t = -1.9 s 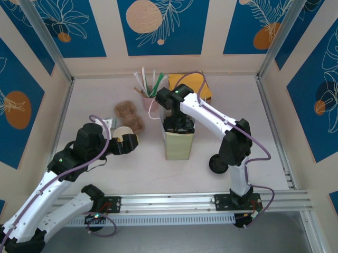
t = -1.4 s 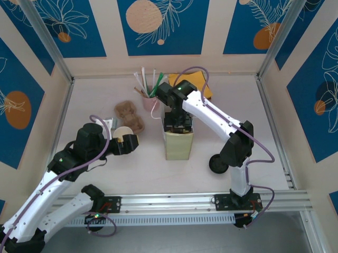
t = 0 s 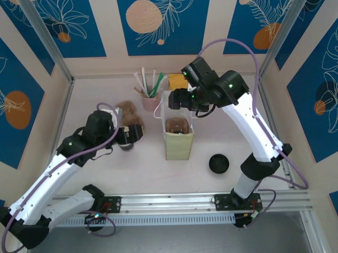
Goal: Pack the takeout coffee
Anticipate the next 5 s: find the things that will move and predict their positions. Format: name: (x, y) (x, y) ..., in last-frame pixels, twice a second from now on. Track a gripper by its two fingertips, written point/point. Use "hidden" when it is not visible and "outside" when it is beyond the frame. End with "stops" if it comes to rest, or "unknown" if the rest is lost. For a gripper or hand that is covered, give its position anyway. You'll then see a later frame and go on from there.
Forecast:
green wrapped straw: (157, 86) (157, 86) (157, 86) (157, 86) (157, 86) (157, 86) (157, 86) (156, 86) (154, 85) (153, 84) (148, 85)
robot's left gripper: (123, 132)/(141, 130) (126, 114)/(145, 112) (132, 96)/(149, 94) (143, 84)/(155, 84) (149, 86)/(158, 87) (150, 92)/(158, 94) (151, 95)/(157, 97) (152, 96)/(152, 97) (150, 97)/(151, 97) (147, 93)/(148, 93) (141, 89)/(142, 89)
robot's right gripper: (174, 104)/(192, 105) (187, 89)/(207, 92) (193, 88)/(211, 93) (194, 85)/(212, 90) (193, 86)/(212, 91) (193, 87)/(212, 93) (192, 89)/(211, 94) (192, 89)/(211, 94) (191, 89)/(211, 95) (191, 90)/(210, 96) (190, 92)/(208, 98)

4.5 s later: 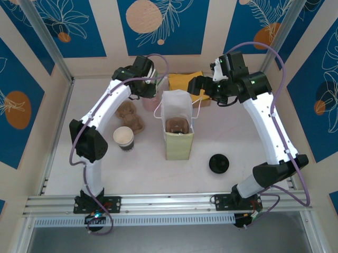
green wrapped straw: (153, 84) (148, 85) (144, 85) (154, 89) (165, 93) (167, 99) (172, 99) (175, 128) stops
robot's left gripper: (147, 93)/(148, 93) (141, 89)/(142, 89) (136, 86)/(137, 86) (136, 82)/(138, 82) (153, 93)/(154, 93) (157, 100)/(159, 101) (168, 99)/(170, 100) (171, 101)/(177, 103) (168, 96)/(183, 102) (143, 87)/(167, 95) (120, 98)/(144, 99)
robot's right gripper: (191, 90)/(210, 96) (190, 92)/(208, 98) (189, 95)/(207, 100) (192, 101)/(210, 106) (195, 104)/(213, 109) (196, 106)/(214, 111) (201, 106)/(219, 112) (203, 106)/(220, 112) (205, 105)/(222, 110) (207, 93)/(225, 99) (207, 79)/(224, 88)

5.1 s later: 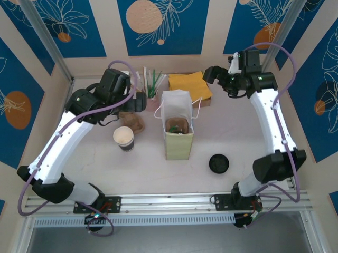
yellow napkin: (190, 86) (190, 86) (190, 86) (190, 86) (189, 87) (189, 87) (189, 87) (189, 87) (192, 82) (195, 77) (199, 70)
robot's left gripper: (117, 98)/(141, 99) (114, 102)/(138, 101) (111, 104)/(133, 102) (113, 105)/(135, 103) (115, 105)/(137, 103) (116, 106)/(138, 104) (117, 106)/(138, 104) (117, 106)/(138, 104) (117, 106)/(138, 104) (117, 106)/(138, 103) (119, 103)/(140, 99)
robot's right gripper: (206, 78)/(223, 86) (201, 77)/(214, 84) (190, 82)/(201, 85) (187, 88)/(198, 89) (184, 88)/(196, 89) (186, 90)/(196, 90) (188, 90)/(194, 90) (191, 88)/(192, 88) (192, 87)/(193, 87) (198, 74)/(198, 74) (205, 69)/(205, 69)

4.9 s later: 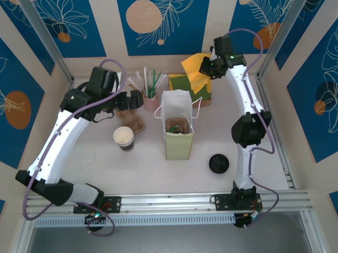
yellow napkin: (198, 72) (201, 66) (193, 69) (181, 83) (171, 97) (167, 104) (167, 105) (169, 107) (172, 113) (175, 121) (175, 121)
robot's left gripper: (118, 103)/(139, 99) (124, 103)/(144, 99) (124, 104)/(144, 100) (118, 107)/(138, 102) (117, 108)/(137, 105) (117, 108)/(137, 106) (117, 108)/(137, 106) (118, 108)/(138, 106) stops
robot's right gripper: (204, 71)/(204, 71) (208, 65)/(208, 65) (199, 67)/(199, 67) (183, 82)/(183, 82) (178, 96)/(178, 96) (173, 103)/(173, 103) (173, 103)/(173, 103) (171, 106)/(174, 108) (170, 104)/(177, 109) (172, 101)/(180, 107) (177, 82)/(189, 89)

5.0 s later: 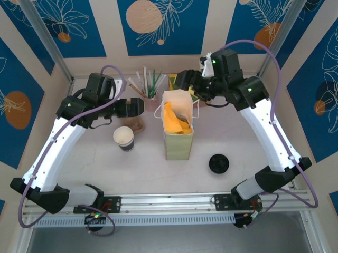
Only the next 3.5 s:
robot's left gripper: (121, 108)/(141, 107) (108, 106)/(130, 105) (85, 121)/(106, 115) (79, 128)/(97, 122) (93, 124)/(110, 121) (99, 118)/(116, 118) (102, 117)/(119, 119) (103, 120)/(120, 122)
robot's right gripper: (176, 82)/(189, 89) (218, 79)/(235, 90) (229, 110)/(248, 118) (228, 118)/(246, 123) (219, 119)/(236, 120) (215, 117)/(231, 117) stops

